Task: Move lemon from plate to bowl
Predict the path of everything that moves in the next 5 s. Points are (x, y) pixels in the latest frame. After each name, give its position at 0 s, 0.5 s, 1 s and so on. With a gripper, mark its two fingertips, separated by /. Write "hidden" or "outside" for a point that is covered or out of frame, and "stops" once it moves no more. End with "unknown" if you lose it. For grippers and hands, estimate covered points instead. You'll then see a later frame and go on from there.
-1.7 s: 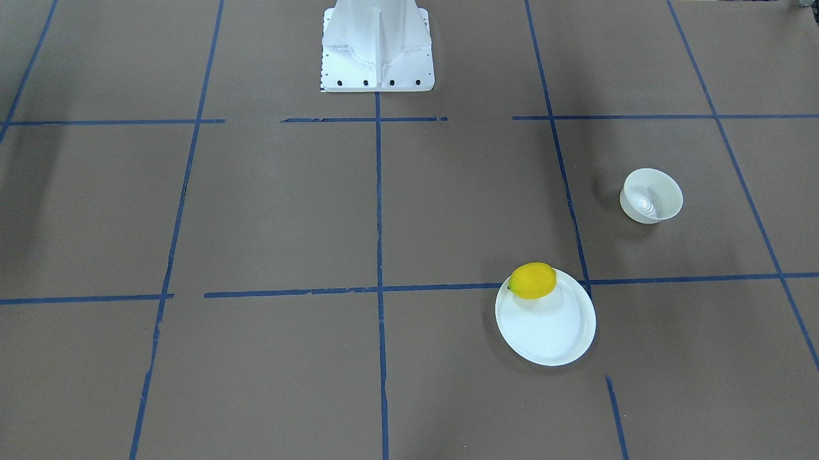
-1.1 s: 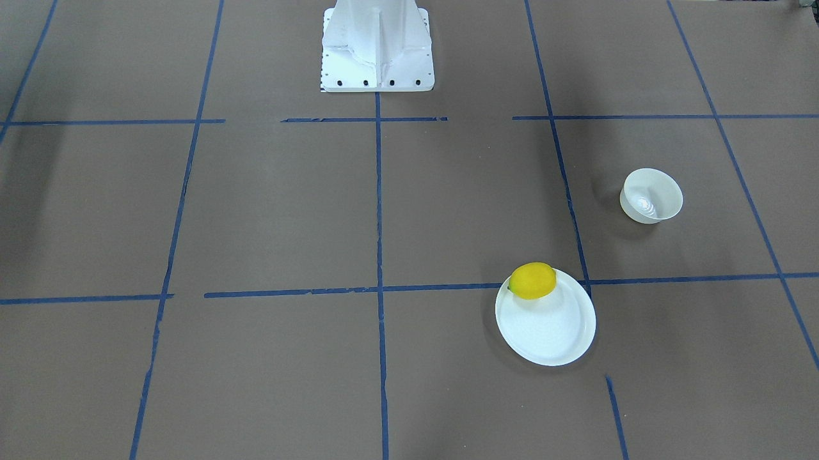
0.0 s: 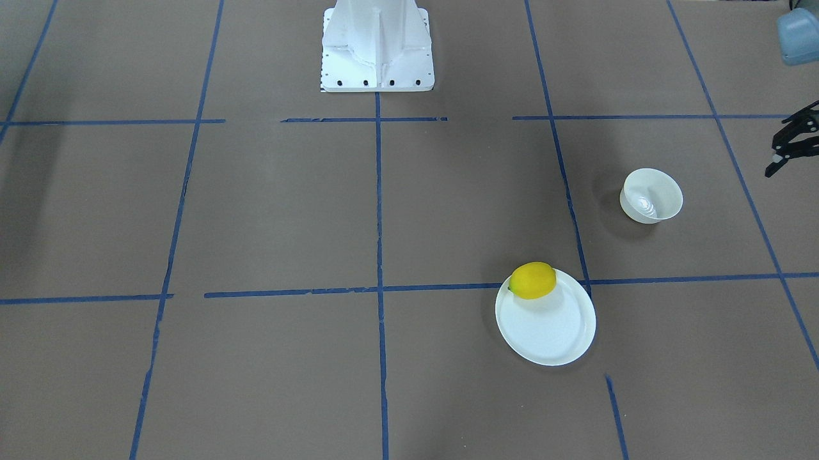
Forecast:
yellow lemon: (532, 280) (532, 280) (532, 280) (532, 280) (533, 282) (533, 284) (536, 286) (568, 290) (600, 289) (628, 251) (655, 213)
robot's left gripper: outside/(771, 176) (720, 240)/(672, 202) (627, 268)/(590, 227) (578, 289)/(546, 250) (559, 300)/(529, 261) (552, 303)/(523, 265) (549, 302)/(524, 270) (567, 307)/(544, 280) (616, 296)/(581, 277) (637, 242)/(601, 240) (668, 191)/(635, 195)

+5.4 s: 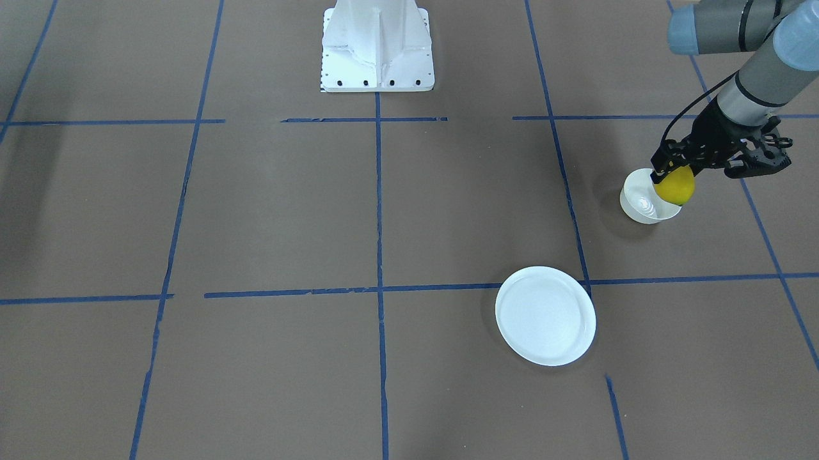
yellow lemon: (676, 185) (665, 191) (656, 191) (647, 191) stops
robot's left gripper: (683, 178)/(653, 182) (673, 184)/(645, 188) (666, 188)/(639, 192) (678, 183)/(637, 184) (765, 185)/(715, 180) outside/(817, 144) outside stops

